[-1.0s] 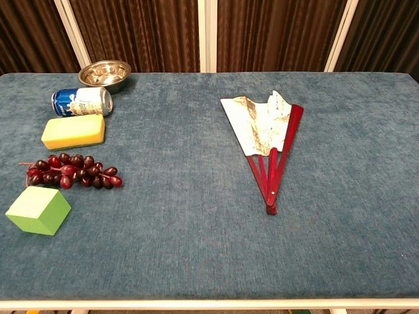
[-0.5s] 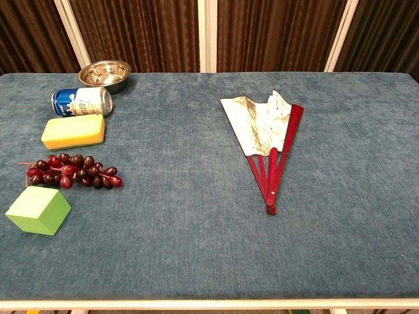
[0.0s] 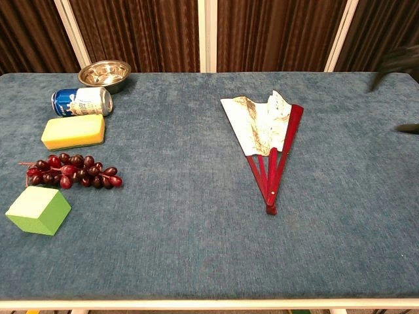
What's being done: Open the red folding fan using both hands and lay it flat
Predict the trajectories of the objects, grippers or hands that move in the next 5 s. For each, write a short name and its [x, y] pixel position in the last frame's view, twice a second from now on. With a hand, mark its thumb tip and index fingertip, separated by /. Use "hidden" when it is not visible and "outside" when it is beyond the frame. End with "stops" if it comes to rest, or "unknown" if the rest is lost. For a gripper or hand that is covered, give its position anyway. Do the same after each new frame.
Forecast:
red folding fan: [264, 139] [264, 139] [262, 138] [254, 135] [249, 121] [250, 65] [221, 10] [181, 19] [169, 23] [178, 26] [191, 33]
left robot hand: outside outside outside outside outside outside [108, 76]/[107, 39] [156, 78]/[149, 44] [161, 68]/[146, 43] [147, 64]/[129, 48] [112, 77]/[98, 61]
right robot hand: [396, 128]/[369, 91] [310, 150]/[288, 118] [289, 151]/[275, 128] [274, 144]/[266, 134] [266, 118]/[258, 112] [270, 91]/[261, 83] outside outside [179, 0]/[174, 0] [182, 0]/[177, 0] outside

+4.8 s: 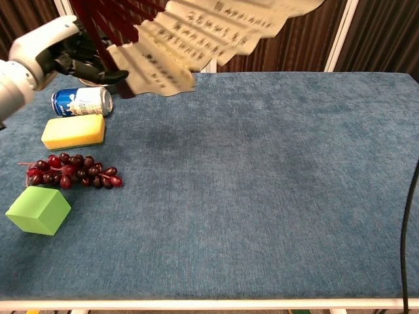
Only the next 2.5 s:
red folding fan: [187, 29] [196, 38] [221, 42] [245, 92] [252, 130] [251, 143]
left robot hand: [128, 74]/[113, 56] [90, 80]/[76, 69] [82, 78]/[68, 65] [89, 108]/[93, 50] [73, 112]/[82, 32] outside
right robot hand: outside [270, 1]/[265, 0] [307, 18]/[298, 2] [336, 85]/[296, 27] [375, 136]/[323, 63] outside

